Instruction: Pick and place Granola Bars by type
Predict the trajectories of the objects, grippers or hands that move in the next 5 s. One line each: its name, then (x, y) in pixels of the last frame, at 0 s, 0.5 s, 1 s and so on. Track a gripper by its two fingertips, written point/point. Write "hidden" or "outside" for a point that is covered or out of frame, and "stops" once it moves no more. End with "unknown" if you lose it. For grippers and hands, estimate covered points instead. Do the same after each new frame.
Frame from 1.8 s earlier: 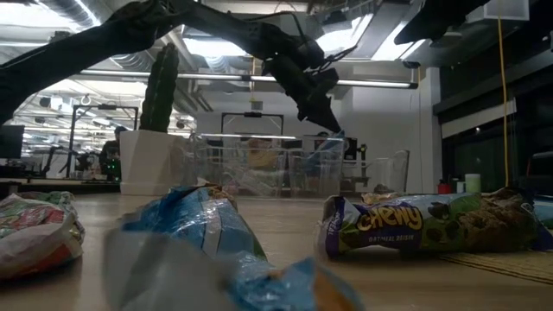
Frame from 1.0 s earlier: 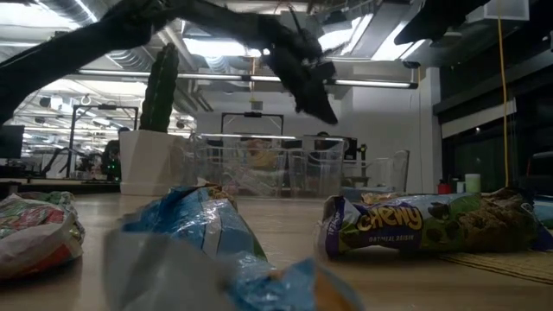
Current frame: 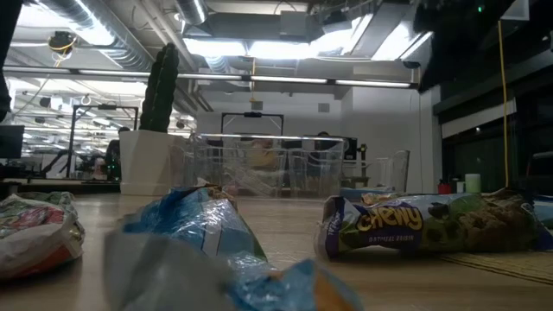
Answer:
blue granola bar: (363, 194) (363, 194) (363, 194) (363, 194) (367, 194) (376, 195) (384, 195) stops
tan granola bar: (399, 200) (399, 200) (399, 200) (399, 200) (403, 190) (411, 164) (417, 128) (408, 64) (369, 22) (327, 29) (290, 79)
clear plastic bin: (349, 175) (349, 175) (349, 175) (349, 175) (352, 175) (358, 175) (363, 175) stops
robot's right gripper: (421, 91)/(422, 95) (437, 133)/(438, 134) (429, 178)/(432, 178) (421, 201)/(426, 198) (420, 208)/(423, 206) (440, 193)/(441, 193) (436, 137)/(437, 139) (417, 64)/(418, 66) (370, 24)/(370, 27) (330, 25)/(330, 28) (286, 76)/(286, 79)

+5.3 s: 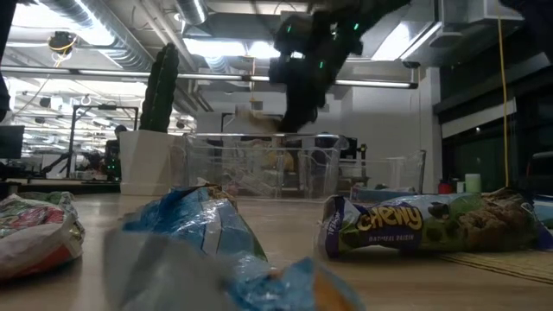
tan granola bar: (268, 122) (265, 160) (268, 190) stops
red and white granola bar: (36, 233) (36, 233) (36, 233) (36, 233) (36, 233) (36, 233) (36, 233) (36, 233) (38, 233) (71, 192) (216, 56)
robot's left gripper: outside outside outside outside outside (28, 90)/(18, 86) (76, 126)/(18, 110) (91, 193)/outside (83, 214)/(12, 215) (36, 204)/(33, 204) (212, 51)/(212, 51)
robot's right gripper: (280, 134)/(280, 136) (281, 170)/(281, 171) (280, 164)/(281, 167) (315, 101)/(317, 104) (364, 43)/(365, 47) (370, 37)/(371, 39) (370, 37)/(371, 40) (371, 39)/(372, 42) (371, 39)/(372, 42) (374, 45)/(375, 48) (374, 45)/(374, 47)

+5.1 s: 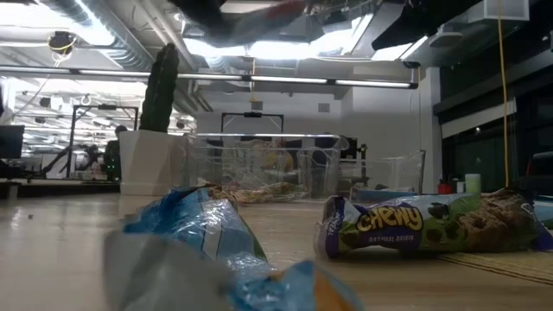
red and white granola bar: (251, 24) (246, 28) (240, 50) (229, 93) (226, 132) (225, 164) (226, 179) stops
robot's left gripper: (228, 40)/(228, 39) (251, 31)/(251, 31) (233, 59)/(233, 59) (216, 106)/(216, 106) (217, 140)/(217, 140) (220, 160)/(220, 160) (216, 162)/(217, 163) (239, 122)/(241, 121) (273, 72)/(275, 69) (276, 68)/(277, 65) (286, 60)/(287, 57)
robot's right gripper: (374, 45)/(374, 47) (362, 5)/(364, 9) outside (376, 8)/(377, 11) (375, 9)/(376, 12) (372, 15)/(374, 18) (372, 15)/(373, 19) (394, 44)/(393, 46) (496, 56)/(485, 69) outside outside

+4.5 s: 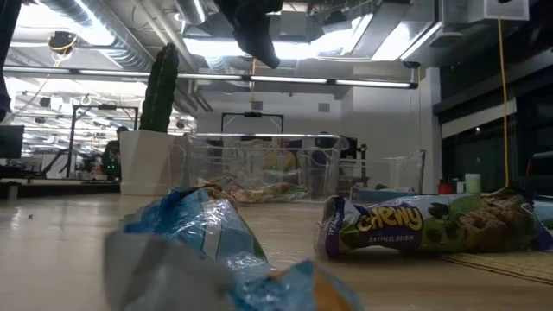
red and tan granola bar: hidden hidden hidden hidden hidden hidden (518, 60) (443, 59) (379, 26) (353, 11) (333, 4)
robot's left gripper: (276, 68)/(277, 65) (286, 60)/(287, 57) (288, 57)/(289, 52) (288, 57)/(290, 52) (289, 57)/(290, 52) (289, 57)/(290, 52) (289, 57)/(290, 52) (322, 14)/(324, 4) (330, 12)/outside (345, 17)/outside (352, 11)/outside
robot's right gripper: outside outside outside outside outside outside (513, 60)/(513, 61) (421, 54)/(422, 55) (377, 25)/(377, 26) outside outside

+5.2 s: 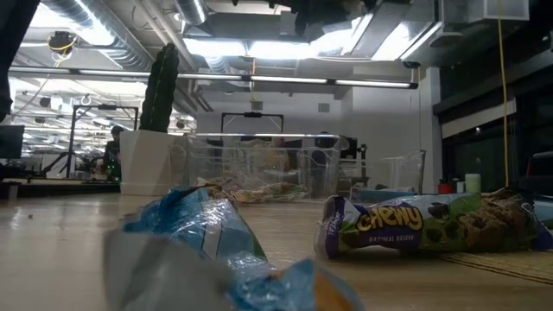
red and tan granola bar: (328, 3) (327, 3) (319, 4) (274, 10) (247, 13) (227, 43) (215, 122) (211, 163) (214, 176) (220, 181) (220, 181)
robot's left gripper: (353, 8)/outside (354, 4)/(354, 3) (353, 3)/(353, 2) (287, 22)/(287, 21) (265, 21)/(265, 20) (246, 62)/(247, 62) (208, 133)/(208, 133) (203, 153)/(203, 153) (191, 154)/(191, 154) (211, 132)/(212, 133) (265, 77)/(267, 77)
robot's right gripper: outside outside outside (386, 11)/(385, 17) (387, 14)/(387, 19) (381, 11)/(380, 15) (383, 15)/(383, 20) (380, 18)/(380, 23) (380, 19)/(380, 23) (395, 33)/(393, 38) (476, 31)/(461, 44)

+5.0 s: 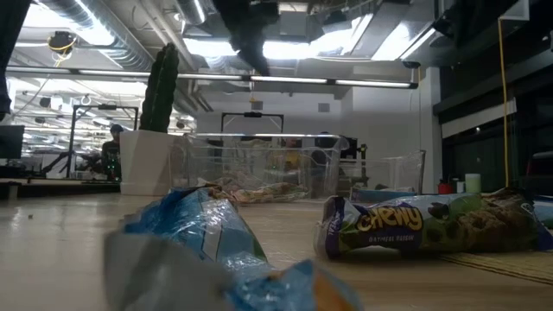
blue and green granola bar: (531, 214) (531, 214) (531, 214) (531, 214) (531, 214) (486, 145) (440, 76) (380, 20) (342, 8) (326, 5) (322, 4)
robot's left gripper: (265, 77)/(267, 77) (275, 67)/(277, 66) (279, 63)/(281, 62) (278, 63)/(281, 62) (279, 63)/(281, 62) (279, 63)/(281, 62) (282, 62)/(284, 59) (314, 30)/(317, 24) (332, 0)/outside outside outside
robot's right gripper: (476, 31)/(461, 44) (496, 89)/(489, 106) (478, 142)/(486, 161) (479, 191)/(489, 202) (488, 208)/(492, 212) (490, 123)/(490, 124) (450, 40)/(450, 41) outside outside outside outside

